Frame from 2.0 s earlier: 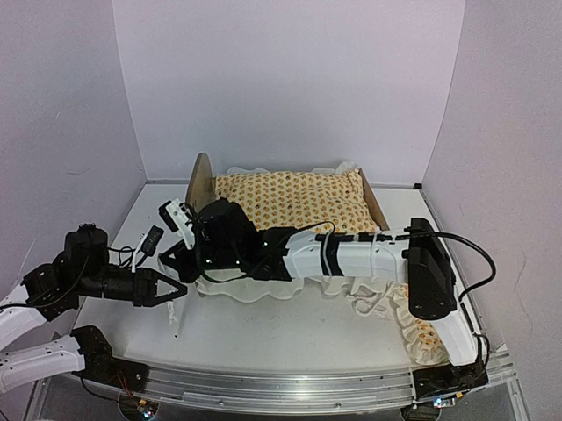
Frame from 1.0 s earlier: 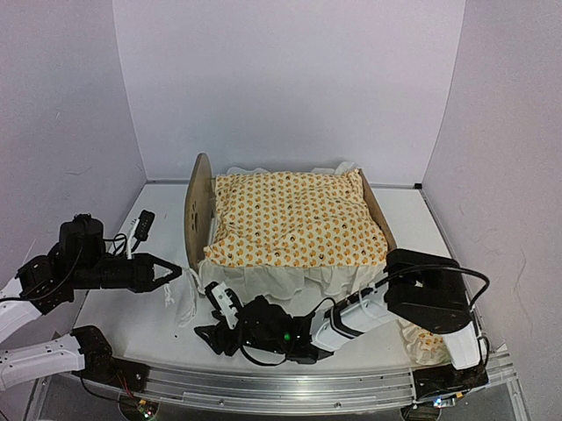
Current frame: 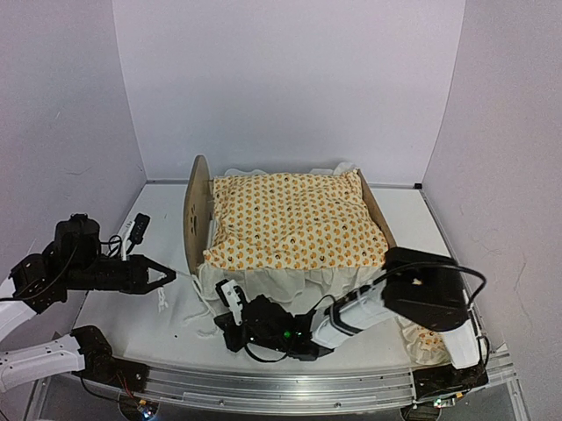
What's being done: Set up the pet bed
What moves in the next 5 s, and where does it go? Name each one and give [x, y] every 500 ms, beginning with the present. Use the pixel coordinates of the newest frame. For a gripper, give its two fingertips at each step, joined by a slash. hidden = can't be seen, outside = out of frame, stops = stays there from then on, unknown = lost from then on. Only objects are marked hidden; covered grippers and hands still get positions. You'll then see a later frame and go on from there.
robot's left gripper: [174, 276]/[175, 276] [172, 317]/[177, 315] [181, 288]/[199, 282] [192, 284]/[203, 283] [199, 287]/[201, 286] [196, 280]/[197, 279] [198, 291]/[204, 291] [174, 271]/[185, 265] [191, 280]/[195, 276] [189, 277]/[190, 277] [188, 272]/[188, 272]
robot's right gripper: [216, 321]/[216, 321] [230, 313]/[230, 313] [222, 306]/[222, 306] [215, 299]/[215, 299] [213, 295]/[213, 295] [200, 287]/[200, 287] [190, 285]/[190, 285] [190, 284]/[190, 284] [190, 287]/[190, 287] [190, 290]/[192, 286] [196, 323]/[212, 317]

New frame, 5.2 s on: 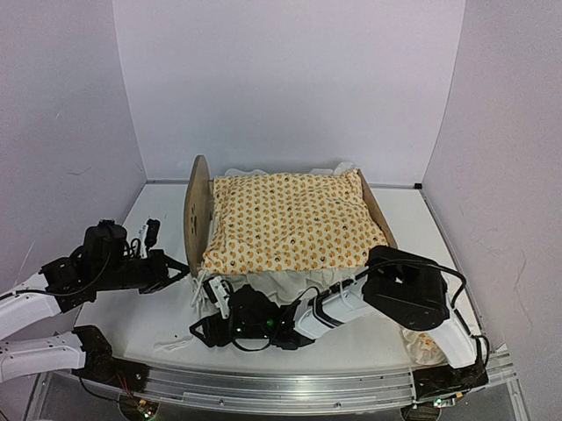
robot's left gripper: [187, 270]/[188, 270] [184, 248]/[184, 247] [171, 197]/[171, 197] [149, 180]/[150, 180] [115, 206]/[115, 206] [107, 250]/[125, 237] [145, 242]/[172, 230] [174, 240]/[195, 232] [181, 239]/[202, 231] [186, 245]/[206, 239] [186, 246]/[204, 242]
robot's right gripper: [193, 329]/[209, 322] [206, 313]/[209, 312] [206, 314]/[208, 313] [214, 310]/[215, 310] [219, 308]/[219, 307] [217, 323]/[233, 310] [229, 314]/[236, 285] [225, 301]/[226, 280] [225, 286]/[226, 279] [232, 292]/[232, 292] [251, 308]/[253, 296]

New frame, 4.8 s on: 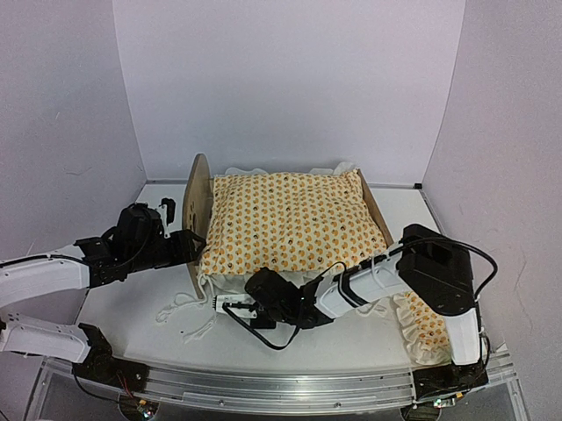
wooden pet bed frame: [284, 229] [283, 227] [263, 230] [238, 234] [202, 248] [198, 249] [212, 242] [226, 234] [235, 228] [227, 230] [219, 231]
large duck-print ruffled mattress with ties: [291, 234] [290, 233] [270, 236] [245, 240] [205, 251] [201, 253] [213, 242] [227, 229] [235, 221] [225, 225] [216, 229]
robot's left gripper: [187, 247]/[204, 242] [186, 241]/[200, 238] [160, 228]/[181, 228] [128, 204]/[165, 195] [124, 232]/[154, 212] [129, 279]/[149, 251] [153, 284]/[173, 260] [178, 258]/[204, 243] [178, 220]/[209, 215] [133, 201]/[169, 191] [124, 262]/[151, 237]
robot's right gripper: [245, 304]/[245, 304] [288, 256]/[310, 235] [358, 199]/[389, 197] [329, 236]/[349, 236] [306, 199]/[334, 198] [273, 203]/[290, 209] [269, 223]/[277, 231] [294, 253]/[307, 260] [259, 286]/[285, 286] [301, 221]/[332, 214] [303, 176]/[320, 166]

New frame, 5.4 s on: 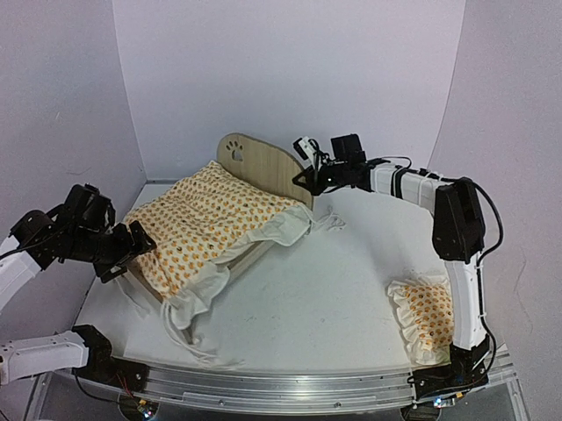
wooden pet bed frame: [213, 232] [228, 229] [230, 223] [227, 219] stops
large duck-print ruffled mattress with ties: [209, 232] [222, 231] [220, 223] [213, 218] stops
robot's left gripper: [126, 268]/[155, 246] [189, 211]/[219, 195] [287, 268]/[309, 271] [298, 285]/[314, 290] [306, 282]/[315, 284] [310, 278]/[310, 279] [299, 260]/[300, 260] [289, 273]/[290, 274] [287, 273]/[287, 273] [275, 261]/[276, 261] [273, 262]/[274, 263]
robot's right gripper: [297, 181]/[299, 180] [338, 215]/[342, 214] [323, 228]/[327, 228] [302, 208]/[331, 206] [352, 235]/[379, 230] [345, 255]/[368, 250] [318, 279]/[326, 274] [304, 279]/[309, 275] [297, 281]/[297, 281] [306, 256]/[306, 256] [305, 217]/[306, 217]

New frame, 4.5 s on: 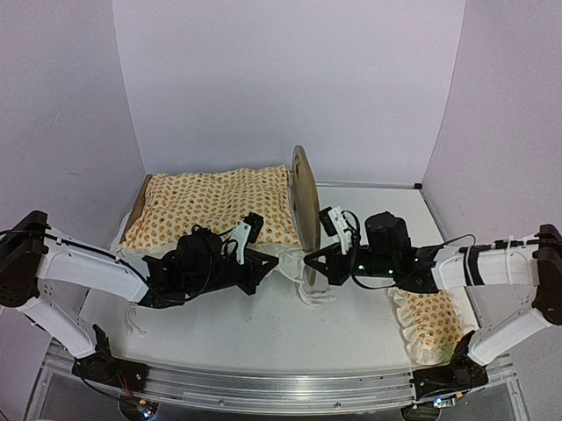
robot's left gripper: [276, 260]/[276, 260] [273, 263]/[274, 263] [272, 256]/[272, 256] [273, 255]/[273, 256] [270, 250]/[271, 250] [271, 275]/[284, 282] [285, 275]/[303, 278] [285, 262]/[286, 262] [262, 248]/[263, 248] [252, 228]/[253, 228] [262, 232]/[263, 233]
robot's right gripper: [306, 259]/[306, 259] [305, 214]/[305, 214] [297, 286]/[309, 282] [293, 274]/[304, 273] [299, 261]/[300, 261] [308, 255]/[308, 255] [307, 239]/[308, 239] [308, 220]/[308, 220] [295, 177]/[296, 177] [275, 173]/[275, 173] [276, 173]/[277, 173]

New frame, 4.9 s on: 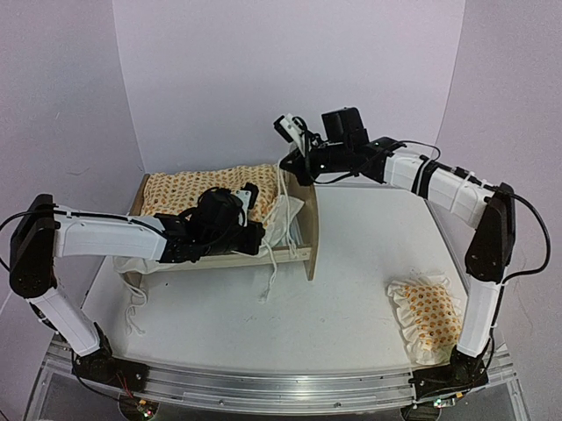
robot's left gripper: [262, 233]/[263, 233] [251, 225]/[252, 225] [249, 223]/[250, 223] [248, 224]/[249, 224] [248, 225]/[249, 225] [248, 226]/[249, 226] [250, 226]/[251, 226] [261, 227]/[262, 227] [253, 231]/[261, 232] [272, 273]/[294, 286] [311, 282]/[317, 286]
robot's right gripper: [280, 166]/[280, 165] [272, 195]/[283, 187] [286, 217]/[303, 208] [292, 219]/[296, 217] [298, 204]/[298, 204] [302, 183]/[302, 183] [303, 216]/[303, 215] [295, 230]/[317, 214] [311, 210]/[330, 205] [314, 211]/[319, 210] [315, 213]/[319, 212]

